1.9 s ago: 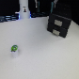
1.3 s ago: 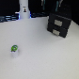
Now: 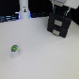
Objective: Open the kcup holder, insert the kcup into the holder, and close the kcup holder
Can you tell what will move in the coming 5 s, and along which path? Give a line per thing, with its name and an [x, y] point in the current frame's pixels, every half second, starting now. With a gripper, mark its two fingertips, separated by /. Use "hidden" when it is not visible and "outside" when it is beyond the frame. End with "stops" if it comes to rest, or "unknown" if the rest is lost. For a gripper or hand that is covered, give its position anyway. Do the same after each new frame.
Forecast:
black k-cup holder drawer with silver handle: [59, 21] [59, 21] [59, 21] [59, 21] [59, 21] [59, 21] [59, 23] [59, 24] [58, 26] [58, 28] [57, 29]
robot gripper: [54, 15]/[63, 18] [54, 15]/[64, 18] [54, 16]/[64, 19] [53, 21]/[63, 24] [54, 23]/[62, 26] [54, 24]/[62, 26] [54, 26]/[61, 29] [53, 29]/[61, 32] [51, 32]/[60, 36] [50, 35]/[60, 39] [50, 38]/[59, 42]

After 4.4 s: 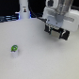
black k-cup holder drawer with silver handle: [58, 27] [57, 29] [57, 31] stops
robot gripper: [50, 34]/[60, 38] [50, 37]/[59, 41] [48, 40]/[58, 45] [45, 39]/[56, 46] [42, 37]/[53, 48] [36, 38]/[45, 51] [30, 39]/[32, 55] [22, 40]/[22, 56] [17, 42]/[16, 58] [15, 45]/[15, 60] [16, 41]/[15, 56]

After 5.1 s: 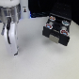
green-lidded white k-cup: [15, 51] hidden [15, 51] [15, 51] [15, 50] hidden [28, 25] [40, 15] [48, 12] [53, 12] [56, 15]
robot gripper: [16, 40]/[16, 55] [16, 44]/[15, 57] [16, 49]/[16, 59] [16, 51]/[16, 58] [16, 48]/[17, 55] [21, 39]/[22, 45] [28, 26]/[32, 31] [38, 15]/[44, 20] [45, 14]/[52, 17] [50, 14]/[57, 17] [52, 16]/[60, 19]

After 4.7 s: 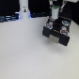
green-lidded white k-cup: [55, 12] [57, 17] [58, 22] [58, 23] [58, 25] [57, 26] stops
robot gripper: [51, 14]/[59, 17] [53, 17]/[60, 20] [51, 18]/[61, 21] [50, 18]/[61, 22] [49, 16]/[58, 21] [47, 15]/[56, 20] [47, 14]/[56, 19] [48, 13]/[57, 18] [49, 12]/[59, 17] [49, 14]/[60, 19] [49, 17]/[61, 22]

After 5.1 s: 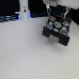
black k-cup holder drawer with silver handle: [57, 30] [57, 30] [57, 30] [57, 30] [57, 30] [57, 30] [58, 28] [58, 26] [59, 24] [59, 22] [59, 21]
robot gripper: [49, 17]/[61, 22] [46, 20]/[60, 27] [44, 26]/[57, 34] [44, 34]/[58, 39] [45, 41]/[59, 45] [47, 43]/[61, 44] [51, 40]/[63, 40] [53, 36]/[64, 36] [55, 32]/[65, 31] [57, 27]/[65, 27] [59, 23]/[67, 22]

